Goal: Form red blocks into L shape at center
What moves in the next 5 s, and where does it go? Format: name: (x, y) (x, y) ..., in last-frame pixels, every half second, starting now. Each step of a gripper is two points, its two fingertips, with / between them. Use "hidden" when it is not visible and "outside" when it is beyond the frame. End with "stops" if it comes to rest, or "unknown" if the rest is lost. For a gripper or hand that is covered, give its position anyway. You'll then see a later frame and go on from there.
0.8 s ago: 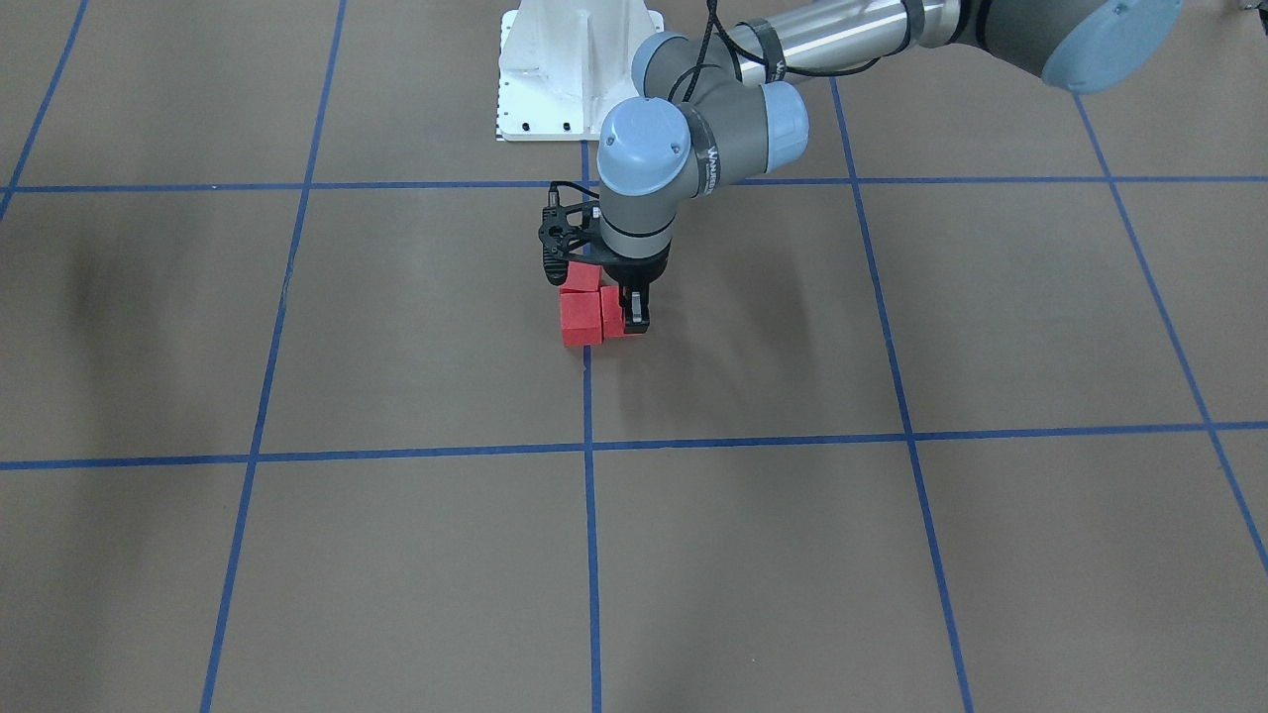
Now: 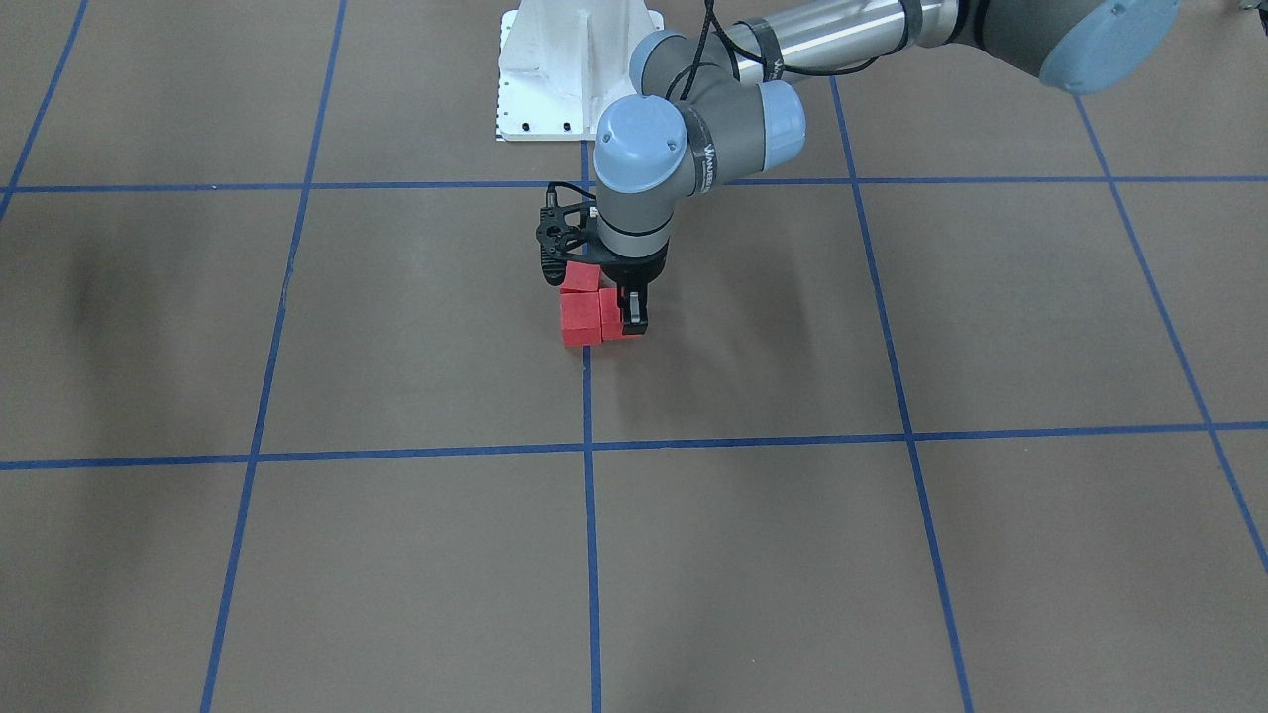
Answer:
robot's left gripper: (629, 330)/(627, 296) (627, 331)/(625, 296) (626, 335)/(624, 295) (625, 339)/(623, 286) (640, 342)/(635, 282) (768, 401)/(745, 337) (1048, 415)/(983, 356) outside/(1247, 309) outside outside outside

